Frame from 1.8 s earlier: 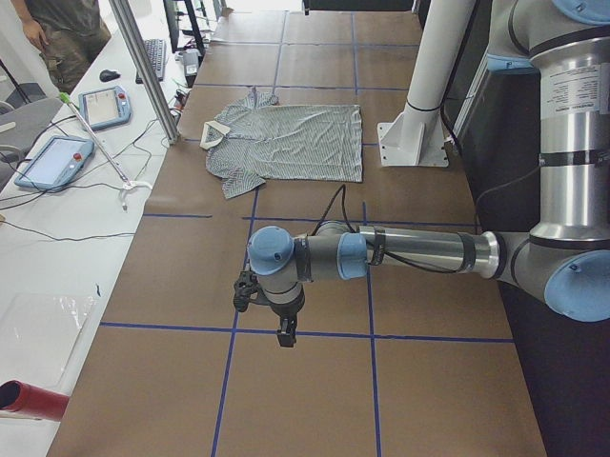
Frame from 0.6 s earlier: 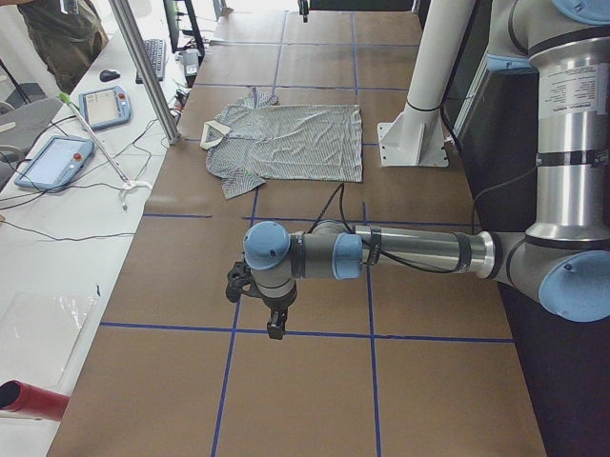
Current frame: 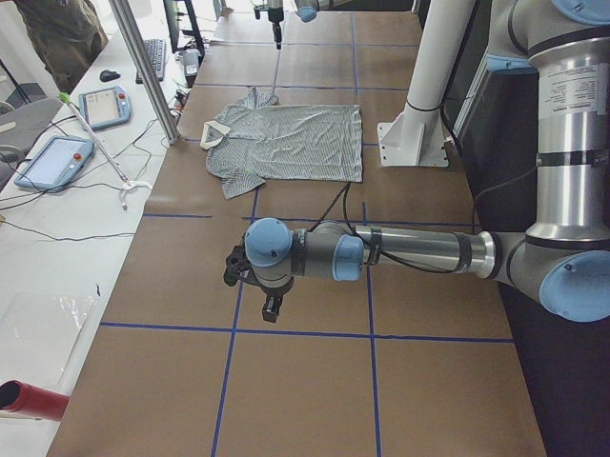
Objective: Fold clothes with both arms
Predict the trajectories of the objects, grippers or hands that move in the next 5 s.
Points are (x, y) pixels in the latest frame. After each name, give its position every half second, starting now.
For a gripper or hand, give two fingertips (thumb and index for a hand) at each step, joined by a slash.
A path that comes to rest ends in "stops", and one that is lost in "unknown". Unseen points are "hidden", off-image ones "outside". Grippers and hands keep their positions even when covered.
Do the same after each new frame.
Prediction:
hand on the left: outside outside outside (47, 66)/(47, 74) (53, 67)/(52, 75) (56, 68)/(55, 75) (57, 67)/(57, 75) (57, 67)/(56, 75) (58, 64)/(57, 72) (60, 58)/(60, 67) (63, 52)/(63, 62)
robot's left gripper: (276, 313)/(285, 280) (273, 312)/(284, 279) (273, 312)/(284, 279) (274, 311)/(284, 278) (274, 311)/(284, 278) (274, 313)/(285, 279) (274, 313)/(285, 280) (278, 314)/(288, 281) (279, 314)/(289, 281) (269, 297)/(280, 265) (242, 261)/(252, 232)
robot's right gripper: (282, 50)/(279, 43) (258, 74)/(258, 67) (250, 84)/(251, 79) (251, 90)/(253, 85) (254, 93)/(256, 89) (256, 92)/(256, 92) (258, 90)/(258, 90) (257, 110)/(257, 110) (243, 120)/(243, 120) (241, 120)/(245, 115) (247, 110)/(252, 103)

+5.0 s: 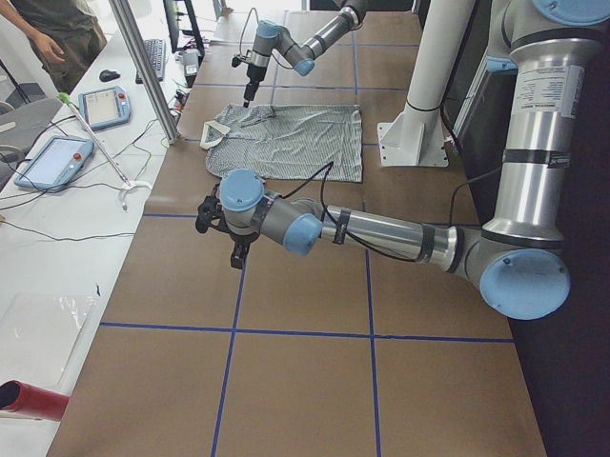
hand on the left: (63, 52)/(63, 62) outside outside outside (68, 2)/(67, 9) (71, 15)/(70, 22) (75, 31)/(74, 39) (78, 47)/(76, 56) (53, 60)/(53, 69) (49, 64)/(49, 73) (56, 63)/(57, 72)
robot's left gripper: (241, 261)/(251, 231) (231, 215)/(235, 192) (229, 198)/(232, 177) (228, 198)/(232, 181) (228, 201)/(232, 187) (228, 202)/(231, 191) (228, 201)/(230, 194) (228, 194)/(228, 193) (233, 166)/(233, 166) (243, 152)/(243, 152) (238, 153)/(238, 153)
robot's right gripper: (247, 109)/(252, 103) (256, 93)/(261, 89) (262, 84)/(267, 80) stops

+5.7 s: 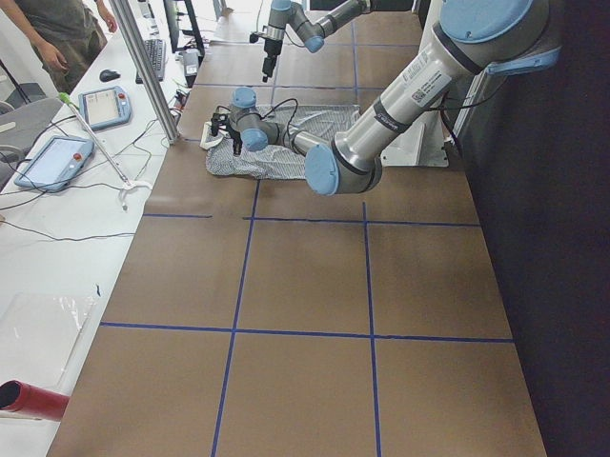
hand on the left: (66, 61)/(67, 70) (51, 48)/(52, 57) (37, 35)/(37, 44) (23, 23)/(23, 31) (21, 23)/(20, 32) (37, 39)/(35, 48) (62, 62)/(60, 70) (64, 62)/(62, 70) stops
robot's left gripper: (237, 156)/(238, 152) (257, 153)/(259, 135) (273, 157)/(275, 137) (282, 164)/(283, 143) (282, 167)/(284, 146) (285, 167)/(286, 146) (286, 167)/(287, 146) (288, 167)/(289, 146) (317, 167)/(313, 147) (346, 179)/(340, 162) (358, 184)/(352, 170)
robot's right gripper: (266, 85)/(271, 80) (280, 83)/(285, 78) (310, 90)/(316, 85) (338, 100)/(345, 96) (352, 112)/(359, 107) (356, 113)/(362, 108) (356, 112)/(360, 108) (358, 109)/(358, 109) stops

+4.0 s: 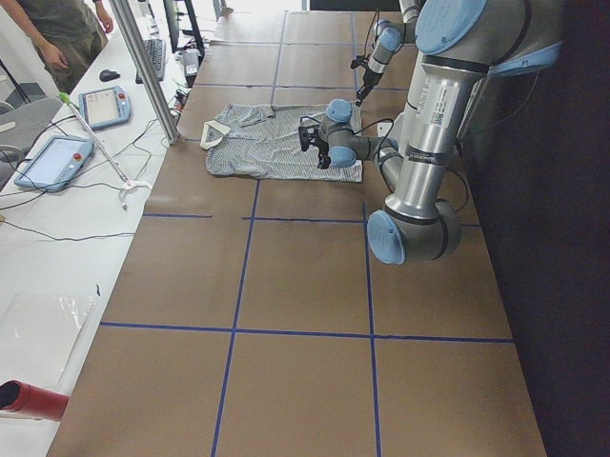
striped polo shirt: (285, 143) (285, 142) (286, 142) (286, 142) (287, 142) (290, 142) (293, 143) (286, 144) (276, 146) (272, 145) (269, 145)
hand on the left: (67, 63)/(64, 70) (68, 63)/(65, 71) (69, 64)/(65, 71) (62, 64)/(60, 72) (53, 65)/(52, 73) outside outside outside (7, 38)/(6, 46) (12, 52)/(12, 59) (17, 66)/(17, 72)
hand on the right: (104, 28)/(109, 33) (105, 28)/(109, 34) (105, 28)/(109, 34) (104, 24)/(107, 30) (101, 20)/(105, 26) outside outside outside (95, 5)/(99, 10) (100, 9)/(105, 14) (106, 12)/(111, 18)
robot's left gripper: (320, 167)/(316, 147) (347, 180)/(341, 163) (358, 185)/(353, 170) (361, 185)/(356, 174) (358, 177)/(358, 177) (377, 168)/(377, 168) (384, 151)/(384, 151) (336, 138)/(336, 138) (281, 150)/(280, 149) (249, 164)/(249, 164) (240, 175)/(240, 175)
robot's right gripper: (358, 107)/(359, 107) (359, 107)/(359, 107) (359, 107)/(359, 107) (359, 107)/(359, 107) (359, 107)/(359, 106) (368, 104)/(368, 103) (368, 91)/(368, 91) (335, 85)/(335, 85) (287, 90)/(287, 90) (255, 101)/(256, 100) (244, 102)/(244, 102)

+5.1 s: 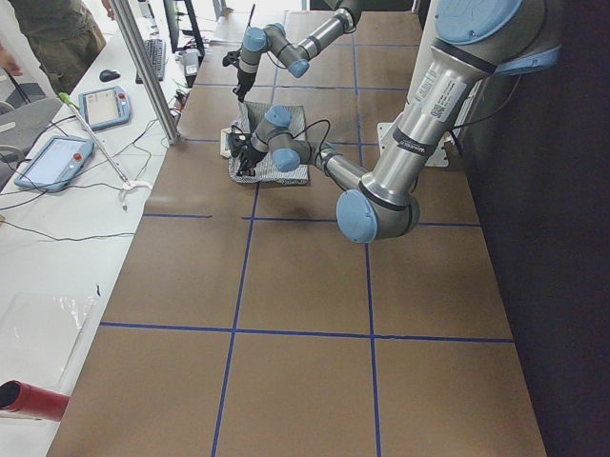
striped polo shirt: (268, 145) (268, 145) (268, 145) (268, 146) (268, 146) (268, 146) (268, 146) (268, 146) (280, 141) (295, 135) (311, 129)
hand on the left: (19, 70)/(19, 76) outside outside outside outside outside (42, 23)/(38, 31) outside outside outside outside
hand on the right: (108, 13)/(112, 19) (106, 23)/(111, 29) (104, 32)/(110, 39) (99, 39)/(104, 45) (80, 33)/(83, 40) (61, 27)/(62, 34) (46, 22)/(45, 29) (47, 20)/(51, 26) outside outside outside
robot's left gripper: (240, 176)/(240, 175) (240, 175)/(240, 175) (240, 174)/(240, 174) (240, 174)/(240, 172) (244, 170)/(244, 167) (248, 165)/(247, 162) (248, 163)/(248, 160) (249, 164)/(248, 161) (248, 165)/(248, 162) (248, 165)/(248, 162) (253, 162)/(252, 159)
robot's right gripper: (243, 103)/(243, 103) (245, 107)/(246, 106) (247, 111)/(252, 106) (252, 108)/(257, 103) (267, 100)/(274, 95) (289, 108)/(298, 103) (295, 109)/(304, 104) (299, 112)/(307, 107) (302, 111)/(304, 110) (307, 106)/(307, 106) (352, 96)/(352, 96)

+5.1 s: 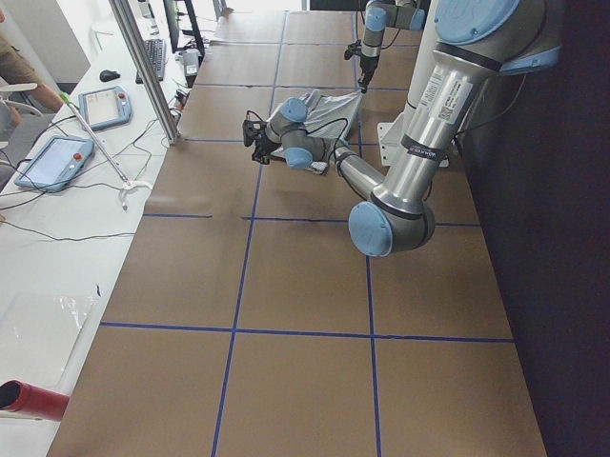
striped polo shirt: (315, 128) (320, 127) (324, 126) (324, 126) (322, 127) (317, 132) (311, 136) (305, 141) (295, 147) (286, 153) (284, 154)
robot's left gripper: (255, 160)/(254, 158) (275, 157)/(275, 153) (321, 165)/(319, 157) (335, 170)/(332, 161) (333, 172)/(331, 164) (331, 169)/(331, 168) (309, 169)/(309, 169) (250, 167)/(250, 167) (220, 168)/(220, 167) (235, 173)/(236, 165) (241, 173)/(241, 165)
robot's right gripper: (366, 94)/(366, 94) (391, 96)/(395, 89) (364, 85)/(374, 75) (349, 78)/(361, 70) (349, 78)/(360, 70) (349, 79)/(360, 70) (349, 80)/(361, 71) (349, 80)/(361, 71) (348, 85)/(360, 76) (339, 104)/(351, 95) (330, 118)/(344, 112)

